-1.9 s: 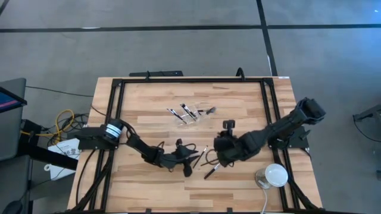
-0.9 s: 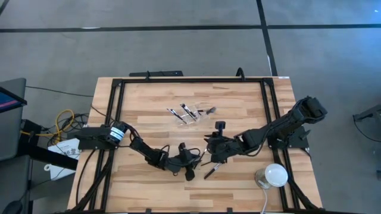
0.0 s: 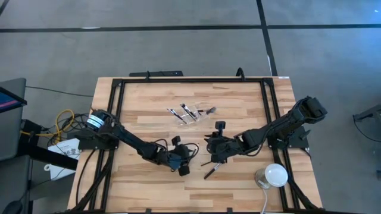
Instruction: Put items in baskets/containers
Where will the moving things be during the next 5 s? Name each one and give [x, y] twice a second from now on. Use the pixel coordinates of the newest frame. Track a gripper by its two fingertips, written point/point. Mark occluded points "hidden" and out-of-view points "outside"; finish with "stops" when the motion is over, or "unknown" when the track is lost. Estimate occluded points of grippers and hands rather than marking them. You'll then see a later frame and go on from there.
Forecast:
thin makeup brush: [193, 154] [192, 155] [194, 153] [193, 152] [193, 152] [193, 152] [193, 152] [193, 152] [193, 151] [192, 150] [192, 139]
robot's left gripper: [193, 152]/[194, 156] [191, 152]/[192, 156] [191, 153]/[192, 153] [192, 154]/[192, 154] [192, 153]/[192, 154] [193, 154]/[193, 154] [194, 154]/[194, 154] [193, 154]/[193, 154] [193, 153]/[193, 154] [193, 153]/[193, 153] [188, 147]/[188, 149]
robot's right gripper: [204, 139]/[205, 136] [204, 139]/[205, 136] [204, 141]/[204, 139] [200, 150]/[200, 146] [201, 157]/[200, 150] [201, 154]/[200, 149] [201, 152]/[201, 149] [200, 151]/[200, 149] [199, 152]/[199, 150] [199, 152]/[199, 152] [200, 144]/[200, 144]

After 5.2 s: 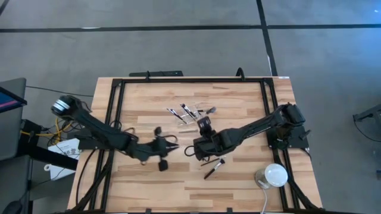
thin makeup brush: [192, 131] [186, 117] stops
robot's left gripper: [179, 145]/[179, 146] [164, 135]/[164, 135] stops
robot's right gripper: [201, 130]/[201, 130] [198, 108]/[198, 108] [194, 109]/[194, 109] [190, 110]/[188, 109] [191, 118]/[190, 116] [203, 130]/[203, 127] [201, 147]/[201, 144] [202, 143]/[202, 141] [203, 145]/[202, 142] stops

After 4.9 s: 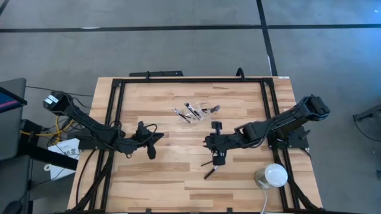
robot's left gripper: [164, 134]/[164, 134] [165, 123]/[165, 124] [164, 112]/[164, 112] [170, 132]/[170, 132] [181, 151]/[181, 151] [189, 146]/[187, 150] [187, 151]/[186, 154] stops
robot's right gripper: [203, 146]/[203, 143] [206, 154]/[206, 151] [207, 158]/[208, 155] [211, 163]/[212, 161] [208, 156]/[209, 154] [210, 160]/[211, 158] [208, 157]/[209, 155] [212, 170]/[212, 168] [209, 169]/[209, 167] [213, 172]/[212, 167] [217, 171]/[216, 165]

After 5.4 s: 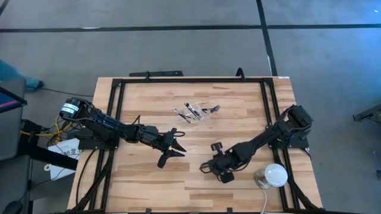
thick makeup brush: [213, 165] [210, 141] [207, 116] [204, 108] stops
robot's left gripper: [186, 152]/[185, 155] [186, 152]/[185, 155] [186, 152]/[185, 155] [186, 152]/[185, 156] [186, 152]/[185, 156] [186, 153]/[184, 156] [186, 153]/[184, 156] [187, 150]/[186, 153] [187, 150]/[186, 154] [190, 152]/[190, 156] [202, 157]/[202, 160]
robot's right gripper: [215, 166]/[214, 164] [209, 117]/[208, 116] [208, 103]/[206, 102] [207, 105]/[205, 104] [203, 107]/[200, 106] [207, 131]/[207, 127] [218, 165]/[218, 162] [216, 161]/[216, 158] [217, 158]/[218, 156] [216, 157]/[216, 156] [213, 156]/[213, 156]

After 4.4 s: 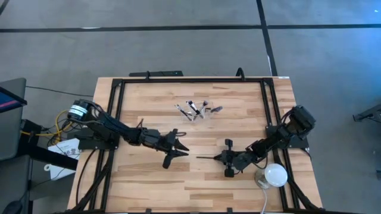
thin makeup brush: [210, 158] [210, 157] [209, 156] [208, 156] [208, 155] [207, 155] [207, 154] [204, 150] [196, 140] [189, 130] [185, 126]
robot's left gripper: [189, 150]/[188, 154] [202, 156]/[201, 159] [201, 157]/[201, 160] [202, 155]/[201, 158] [202, 153]/[202, 157] [201, 153]/[201, 156] [201, 152]/[201, 155] [201, 152]/[201, 154] [201, 153]/[201, 153] [187, 134]/[187, 134] [177, 126]/[177, 126]
robot's right gripper: [216, 157]/[216, 156] [213, 157]/[213, 156] [212, 155]/[212, 155] [212, 155]/[212, 154] [212, 155]/[212, 154] [211, 154]/[211, 154] [211, 155]/[211, 154] [211, 154]/[211, 154] [208, 156]/[208, 153] [202, 147]/[203, 143] [192, 132]/[193, 128]

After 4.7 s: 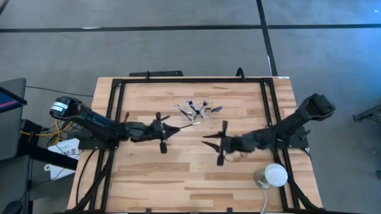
thin makeup brush: [186, 126] [185, 126] [183, 125] [184, 126] [184, 123] [190, 118] [201, 113] stops
robot's left gripper: [181, 129]/[181, 130] [177, 127]/[177, 127] [177, 128]/[177, 128] [177, 128]/[177, 128] [177, 122]/[177, 124] [175, 118]/[176, 122] [175, 118]/[176, 122] [175, 118]/[176, 122] [166, 118]/[168, 122] [141, 117]/[141, 121] [147, 126]/[147, 130]
robot's right gripper: [202, 141]/[203, 137] [188, 127]/[189, 124] [184, 128]/[184, 124] [184, 127]/[184, 125] [183, 126]/[183, 126] [197, 103]/[197, 103] [210, 107]/[210, 107] [204, 110]/[206, 108] [213, 108]/[216, 104] [233, 116]/[235, 112] [243, 120]/[244, 115]

